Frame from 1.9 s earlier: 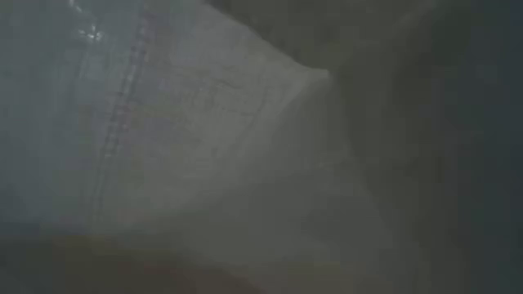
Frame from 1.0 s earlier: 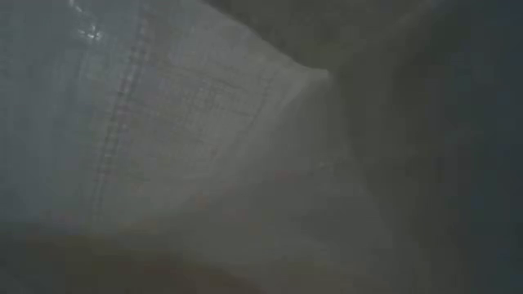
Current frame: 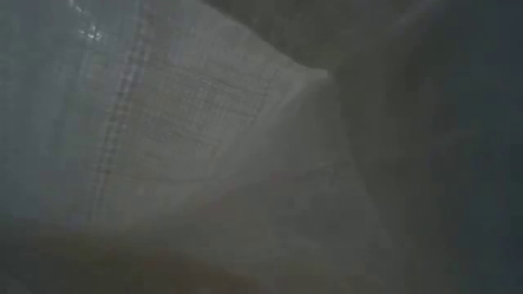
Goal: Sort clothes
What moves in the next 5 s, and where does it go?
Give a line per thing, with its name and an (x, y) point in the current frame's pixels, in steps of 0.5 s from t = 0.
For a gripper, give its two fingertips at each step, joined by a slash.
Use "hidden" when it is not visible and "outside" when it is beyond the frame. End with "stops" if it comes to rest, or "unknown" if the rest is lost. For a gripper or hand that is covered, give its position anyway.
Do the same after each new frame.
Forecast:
robot's right gripper: (436, 21)/(436, 22) outside outside outside (168, 14)/(175, 21) (152, 55)/(153, 54) (143, 88)/(141, 80) (151, 103)/(150, 98) (162, 66)/(163, 65) outside outside

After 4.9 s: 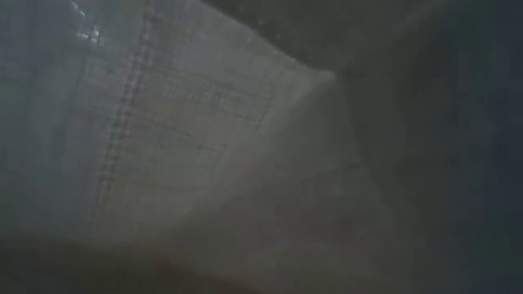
white cloth: (257, 135) (257, 135) (257, 135) (257, 135) (257, 135) (257, 135) (257, 135) (259, 134) (266, 132) (272, 136) (225, 139)
robot's right gripper: outside outside (351, 38)/(352, 38) (354, 60)/(355, 60) (334, 57)/(344, 61) (242, 0)/(247, 24) (185, 22)/(191, 50) (164, 100)/(171, 116) (186, 184)/(187, 179) (187, 174)/(187, 173) (186, 60)/(186, 60)

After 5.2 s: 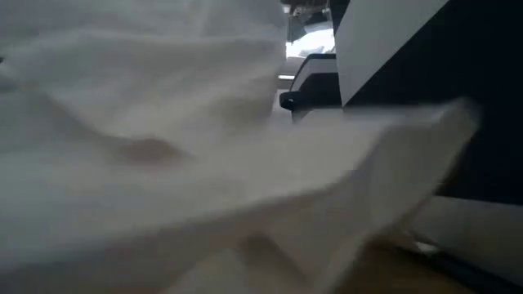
white cloth: (192, 140) (198, 114) (255, 102) (275, 86) (295, 78) (299, 91) (298, 96) stops
black garment: hidden (78, 142) (87, 144) (87, 149) stops
robot's right gripper: (197, 28)/(197, 28) outside outside outside outside (388, 25)/(389, 25) (378, 85)/(379, 85) (377, 101)/(379, 101) (365, 75)/(379, 77) (317, 24)/(327, 35) (300, 42)/(308, 48)

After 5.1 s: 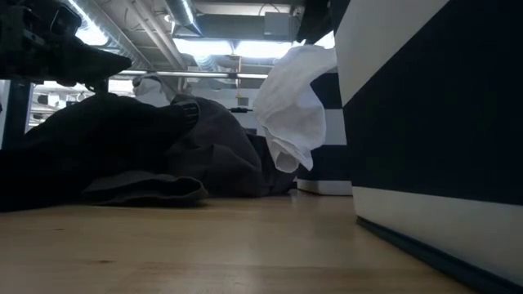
white cloth: (297, 98) (297, 103) (293, 91) (296, 75) (310, 52) hidden hidden hidden hidden hidden hidden
robot's right gripper: (298, 46)/(305, 51) (297, 69)/(303, 70) (302, 67)/(303, 67) (312, 41)/(312, 41) (348, 10)/(349, 10) (394, 25)/(395, 24) (390, 45)/(392, 44) (366, 73)/(368, 73) (354, 94)/(360, 91) (352, 88)/(363, 84) (317, 50)/(328, 54)

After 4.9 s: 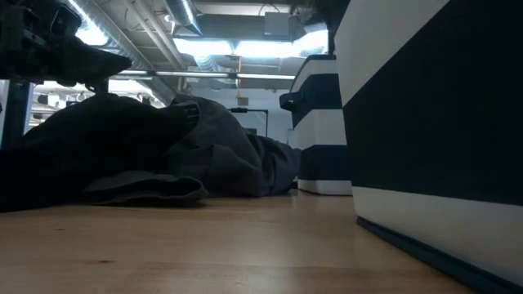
black garment: (87, 149) (87, 149) (87, 149) (87, 149) (87, 152) (89, 154) (94, 147) (126, 121) (204, 84) (282, 47) hidden
robot's right gripper: (329, 57)/(341, 60) (258, 7)/(266, 18) (190, 10)/(199, 26) (168, 100)/(182, 110) (144, 127)/(160, 137) (137, 148)/(150, 152) (151, 120)/(152, 121) (188, 59)/(189, 59) outside outside outside

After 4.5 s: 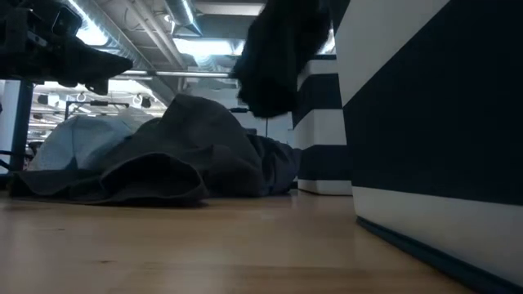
robot's right gripper: outside outside (367, 24)/(367, 24) (354, 72)/(354, 72) (353, 84)/(364, 84) (355, 64)/(371, 66) (289, 11)/(301, 26) (228, 25)/(239, 38) (210, 92)/(224, 92) (230, 130)/(245, 126) (227, 174)/(243, 165)

